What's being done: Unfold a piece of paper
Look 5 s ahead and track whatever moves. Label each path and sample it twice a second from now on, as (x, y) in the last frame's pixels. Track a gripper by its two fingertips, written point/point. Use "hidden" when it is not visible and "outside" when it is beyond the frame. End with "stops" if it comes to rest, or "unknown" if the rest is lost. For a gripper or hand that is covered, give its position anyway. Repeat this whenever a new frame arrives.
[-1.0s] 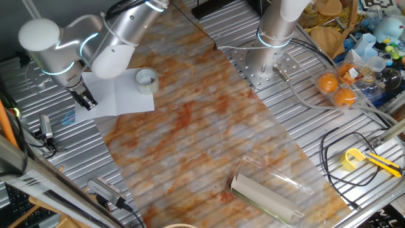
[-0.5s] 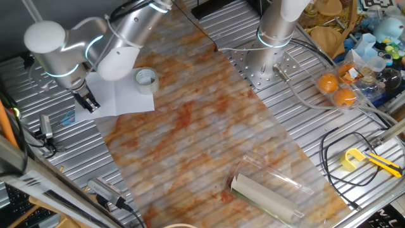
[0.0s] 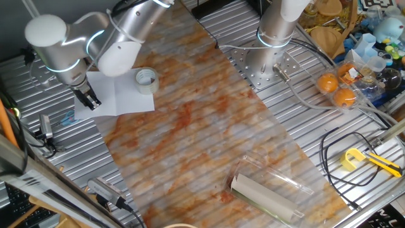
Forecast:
gripper: (94, 108)/(94, 108) (98, 112)/(98, 112) (100, 111)/(100, 111) (103, 109)/(103, 109) (108, 111)/(108, 111) (110, 112)/(110, 112) (110, 111)/(110, 111) (112, 112)/(112, 112) (115, 110)/(115, 110) (117, 110)/(117, 110) (112, 111)/(112, 111)

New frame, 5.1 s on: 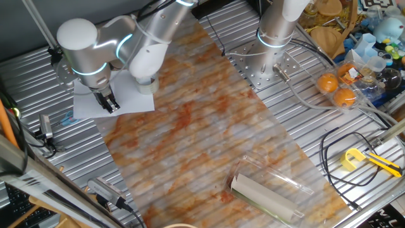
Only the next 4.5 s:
gripper: (111, 111)/(111, 111) (106, 108)/(106, 108) (104, 108)/(104, 108) (101, 104)/(101, 104) (103, 97)/(103, 97) (107, 92)/(107, 92) (114, 79)/(114, 79) (119, 64)/(119, 64) (126, 61)/(126, 61) (127, 60)/(127, 60)

